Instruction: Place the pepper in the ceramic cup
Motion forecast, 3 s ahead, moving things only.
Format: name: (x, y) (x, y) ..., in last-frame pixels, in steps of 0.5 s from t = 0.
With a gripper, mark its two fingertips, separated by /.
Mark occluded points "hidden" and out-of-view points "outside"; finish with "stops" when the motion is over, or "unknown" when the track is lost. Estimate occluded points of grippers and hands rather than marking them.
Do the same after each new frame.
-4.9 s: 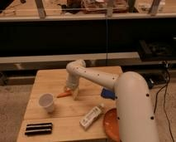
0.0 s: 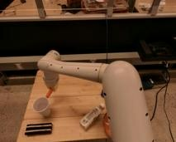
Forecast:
orange pepper: (49, 93) (49, 93) (48, 90) (45, 80) (44, 89) (42, 96) (41, 98)
robot's right gripper: (53, 90)/(47, 87) (53, 90)/(47, 87) (50, 85)/(48, 84) (46, 75)/(45, 75) (46, 83)/(45, 82) (43, 89)/(42, 89) (44, 93)/(39, 92)

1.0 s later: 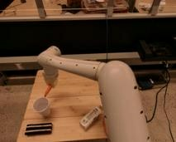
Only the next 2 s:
orange pepper: (48, 90) (45, 80) (44, 89) (42, 96) (41, 98)
robot's right gripper: (50, 85)/(48, 84) (46, 75)/(45, 75) (46, 83)/(45, 82) (43, 89)/(42, 89) (44, 93)/(39, 92)

